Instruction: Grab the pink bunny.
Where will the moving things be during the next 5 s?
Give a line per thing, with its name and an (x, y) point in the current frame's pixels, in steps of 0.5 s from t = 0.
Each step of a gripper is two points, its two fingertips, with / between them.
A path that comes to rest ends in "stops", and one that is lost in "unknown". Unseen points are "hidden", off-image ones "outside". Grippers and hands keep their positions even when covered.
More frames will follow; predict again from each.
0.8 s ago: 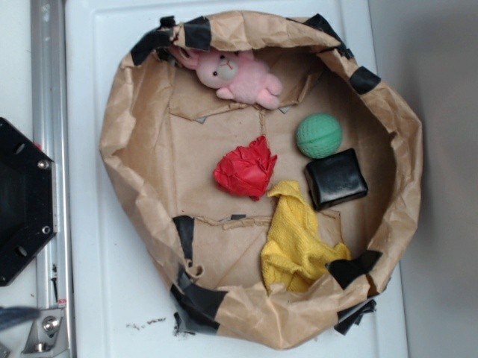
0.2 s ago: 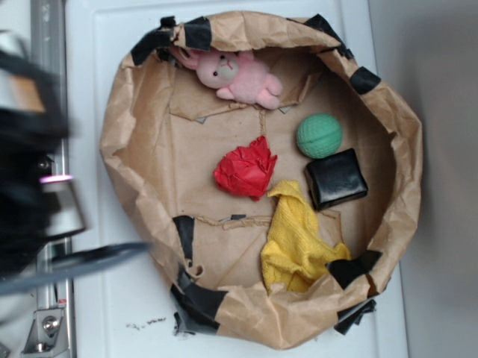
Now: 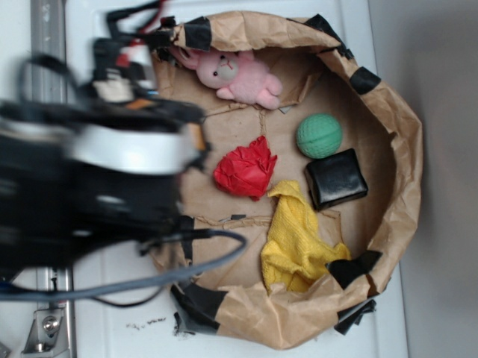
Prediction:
pink plush bunny: (236, 76) (236, 76) (236, 76) (239, 72) (243, 69) (251, 66) (258, 63) (263, 65) (257, 63) (256, 64) (261, 67)
red crumpled paper: (246, 169) (246, 169) (245, 168) (243, 166) (243, 166) (253, 169) (262, 171) (272, 170) (267, 169) stops
brown paper bag: (261, 177) (261, 177) (261, 177) (262, 173) (267, 167) (265, 168) (262, 169) (264, 163) stops
robot's right gripper: (140, 99)/(158, 193) (228, 73)/(232, 150) (208, 108)/(196, 175) (209, 73)/(195, 141) (217, 40)/(202, 111) (231, 44)/(213, 113) (270, 48)/(245, 111) (286, 26)/(263, 89) (269, 23)/(244, 91) (253, 5)/(229, 73) (259, 15)/(235, 76)

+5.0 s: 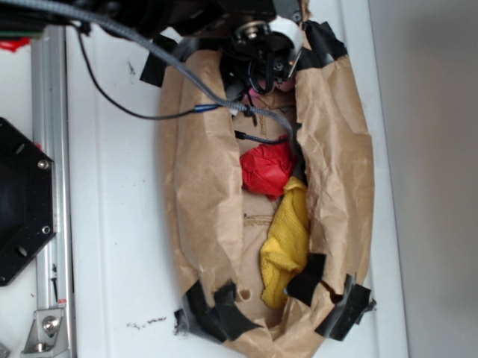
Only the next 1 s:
pink plush bunny: (261, 67) (265, 71) (240, 100)
brown paper bag: (267, 161) (269, 164) (264, 175)
robot's right gripper: (259, 15)/(235, 76) (272, 29)/(254, 74) (247, 40)/(245, 96)

